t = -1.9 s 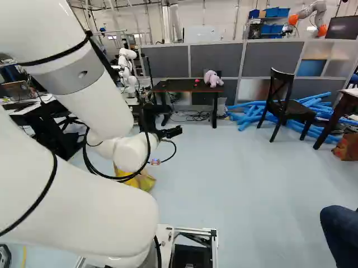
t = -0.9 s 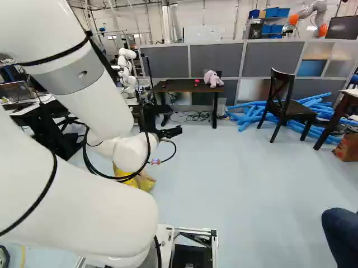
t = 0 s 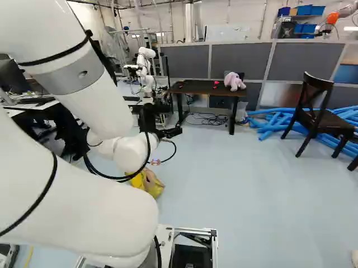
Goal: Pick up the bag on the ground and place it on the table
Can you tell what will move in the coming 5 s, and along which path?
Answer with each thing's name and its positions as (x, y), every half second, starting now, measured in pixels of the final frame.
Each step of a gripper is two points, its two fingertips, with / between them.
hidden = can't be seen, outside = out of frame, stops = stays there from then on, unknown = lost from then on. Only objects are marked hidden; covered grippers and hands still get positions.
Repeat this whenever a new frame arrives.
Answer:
yellow and tan tote bag: (143, 181) (150, 184) (158, 186) (163, 191) (164, 195) stops
black robot gripper: (180, 127)/(182, 132) (180, 127)/(182, 132) (180, 127)/(182, 132) (180, 127)/(182, 132) (180, 127)/(182, 132) (178, 125)/(182, 130) (174, 123)/(181, 127) (165, 125)/(179, 128) (157, 130)/(177, 132) (150, 140)/(174, 137) (148, 151)/(173, 146)

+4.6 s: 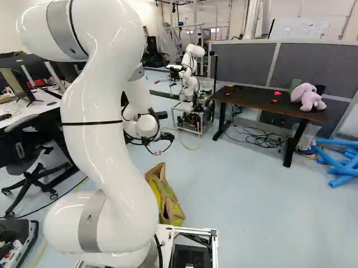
black robot gripper: (149, 142)/(173, 138) (148, 154)/(173, 147) (150, 162)/(172, 151) (150, 167)/(172, 156) (150, 171)/(171, 161) (150, 176)/(171, 165) (151, 180)/(172, 170) (151, 183)/(172, 174) (151, 186)/(172, 178) (151, 188)/(171, 181) (151, 190)/(171, 184)

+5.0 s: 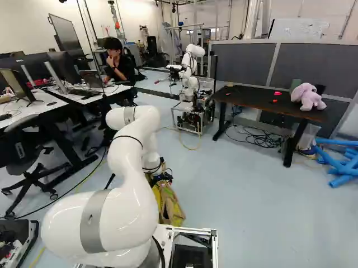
yellow and tan tote bag: (164, 197) (164, 197) (164, 197) (164, 197) (164, 196) (163, 195) (163, 193) (162, 193) (163, 192) (165, 192) (168, 190)
black robot gripper: (151, 190)/(171, 184) (153, 192)/(169, 186) (157, 191)/(164, 189) (158, 190)/(162, 189) (158, 188)/(161, 187) (157, 186)/(161, 185) (157, 185)/(160, 184) (156, 184)/(160, 183) (157, 183)/(161, 182) (159, 182)/(163, 181) (161, 181)/(166, 180)

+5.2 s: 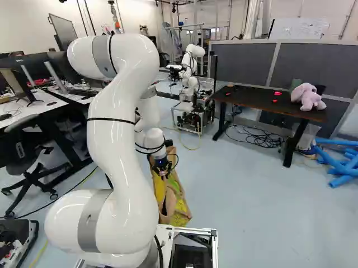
yellow and tan tote bag: (169, 189) (172, 185) (172, 181) (173, 178) (172, 176) (170, 173) (168, 170) (167, 167) (166, 162) (164, 157) (163, 153)
black robot gripper: (162, 179)/(167, 178) (164, 175)/(168, 173) (165, 170)/(170, 168) (165, 165)/(170, 164) (165, 162)/(170, 161) (163, 158)/(168, 157) (162, 155)/(167, 153) (161, 150)/(167, 149) (160, 144)/(166, 143) (159, 139)/(165, 137) (157, 133)/(165, 132)

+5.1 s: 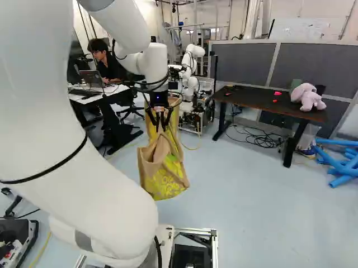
yellow and tan tote bag: (163, 152) (163, 147) (167, 142) (168, 139) (169, 135) stops
black robot gripper: (157, 132)/(164, 131) (157, 125)/(165, 124) (161, 118)/(169, 116) (161, 112)/(169, 110) (162, 107)/(169, 104) (162, 103)/(169, 101) stops

